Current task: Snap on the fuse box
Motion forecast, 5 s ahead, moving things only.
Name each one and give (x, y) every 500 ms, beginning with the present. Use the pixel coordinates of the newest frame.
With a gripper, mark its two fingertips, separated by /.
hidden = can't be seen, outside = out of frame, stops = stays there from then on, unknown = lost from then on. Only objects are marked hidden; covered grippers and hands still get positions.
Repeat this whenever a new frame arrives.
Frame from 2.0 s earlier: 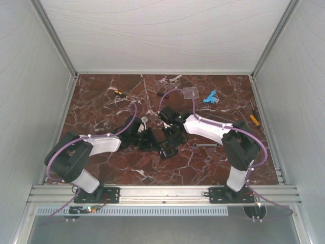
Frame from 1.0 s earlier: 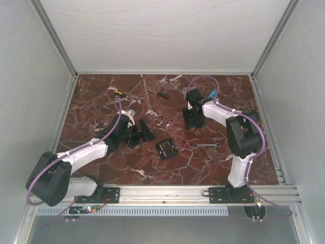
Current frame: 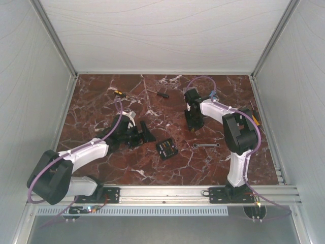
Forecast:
yellow blade fuse: (192, 130) (192, 130) (192, 130) (191, 129) (190, 135) (190, 136) (190, 136) hidden hidden hidden (173, 126)
left gripper: (154, 141)/(156, 139) (154, 141)/(156, 140) (155, 141)/(157, 140) (155, 141)/(157, 140) (156, 141)/(158, 139) (156, 141)/(158, 139) (158, 141)/(159, 139) (164, 142)/(166, 140) (171, 138)/(173, 136) (175, 132)/(176, 130) (175, 130)/(175, 128)
right gripper: (190, 131)/(196, 130) (190, 131)/(195, 131) (190, 131)/(195, 131) (189, 129)/(193, 129) (188, 136)/(192, 135) (187, 137)/(192, 137) (187, 136)/(191, 136) (183, 128)/(185, 129) (176, 125)/(177, 126) (173, 124)/(174, 126) (172, 125)/(173, 127)

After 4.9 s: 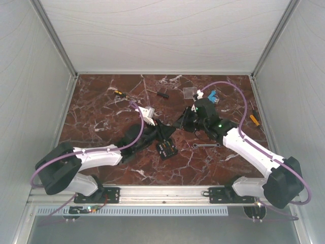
yellow blade fuse: (173, 126) (172, 126) (172, 128) (169, 135) (167, 141) (166, 143) (166, 142) hidden hidden (172, 145) (171, 147)
left gripper: (175, 130)/(176, 128) (174, 130)/(174, 128) (171, 131)/(171, 129) (168, 138)/(168, 136) (164, 144)/(165, 142) (164, 145)/(165, 143) (164, 145)/(165, 143) (162, 145)/(163, 143) (159, 146)/(160, 144) (159, 151)/(160, 148) (159, 150)/(160, 148)
right gripper: (172, 125)/(173, 127) (171, 125)/(172, 127) (171, 125)/(174, 129) (169, 132)/(172, 135) (167, 139)/(170, 141) (166, 140)/(168, 142) (166, 140)/(168, 142) (169, 141)/(170, 142) (173, 143)/(176, 143) (171, 145)/(173, 145) (170, 147)/(172, 146)

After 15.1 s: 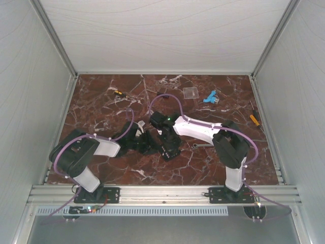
right gripper: (172, 150)/(174, 149) (172, 150)/(174, 149) (171, 148)/(174, 148) (171, 148)/(174, 148) (172, 148)/(174, 148) (172, 149)/(174, 148) (172, 150)/(175, 149) (172, 150)/(175, 150) (172, 151)/(174, 150) (171, 148)/(175, 147) (176, 138)/(181, 137)

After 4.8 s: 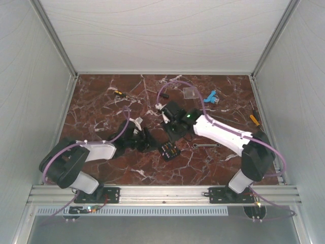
blue blade fuse: hidden hidden (192, 124) (192, 124) (192, 125) hidden hidden hidden (165, 127) (165, 127) (162, 126)
left gripper: (157, 149)/(160, 145) (154, 145)/(158, 142) (154, 144)/(157, 142) (154, 144)/(157, 142) (154, 144)/(158, 142) (155, 140)/(158, 138) (159, 137)/(160, 136) (162, 136)/(163, 134) (164, 132)/(165, 130) (165, 130)/(166, 128) (162, 130)/(162, 128)
right gripper: (171, 142)/(175, 141) (185, 131)/(192, 129) (189, 126)/(195, 125) (190, 126)/(194, 125) (191, 127)/(194, 126) (186, 127)/(188, 127) (173, 126)/(175, 126) (165, 124)/(166, 125) (164, 125)/(165, 127) (164, 126)/(165, 128) (166, 124)/(168, 126)

